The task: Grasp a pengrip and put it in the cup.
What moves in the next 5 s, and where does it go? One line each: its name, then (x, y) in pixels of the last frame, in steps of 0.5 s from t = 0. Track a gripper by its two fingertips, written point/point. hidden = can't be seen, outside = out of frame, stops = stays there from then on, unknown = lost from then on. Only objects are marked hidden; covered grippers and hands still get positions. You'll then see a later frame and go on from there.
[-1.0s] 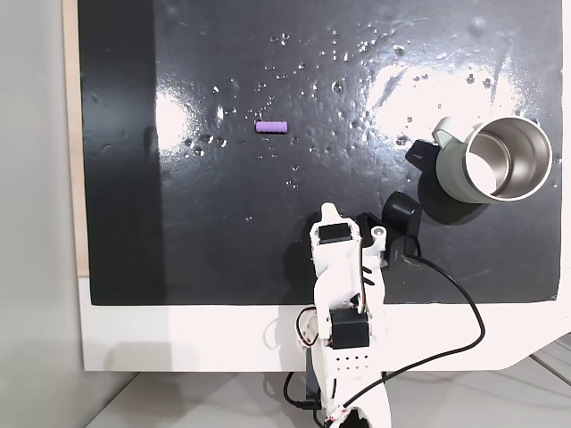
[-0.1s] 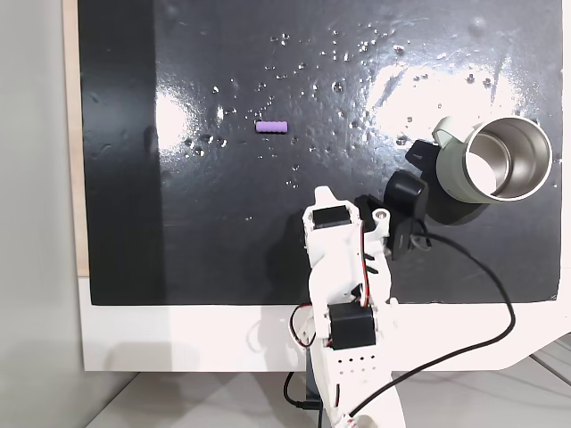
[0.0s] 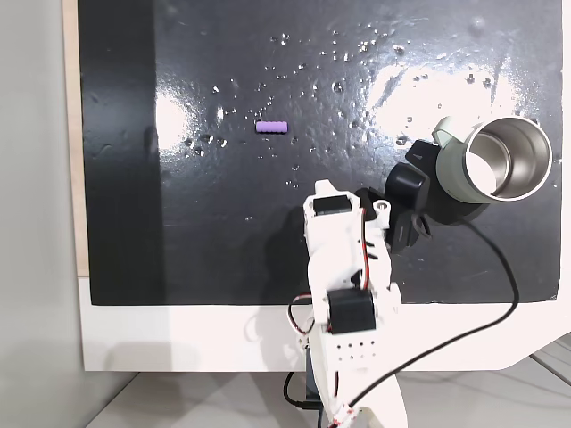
purple pen grip: (271, 128) (271, 128) (271, 128) hidden hidden hidden hidden (445, 137) (507, 149) (529, 158) (495, 158)
gripper: (325, 183)/(325, 183) (315, 157)/(315, 157) (293, 144)/(293, 142) (283, 139)/(285, 113) (271, 140)/(271, 114) (274, 140)/(275, 126) (301, 132)/(301, 131) (421, 133)/(421, 132) (522, 143)/(522, 141) (546, 149)/(546, 147) (544, 150)/(555, 94)

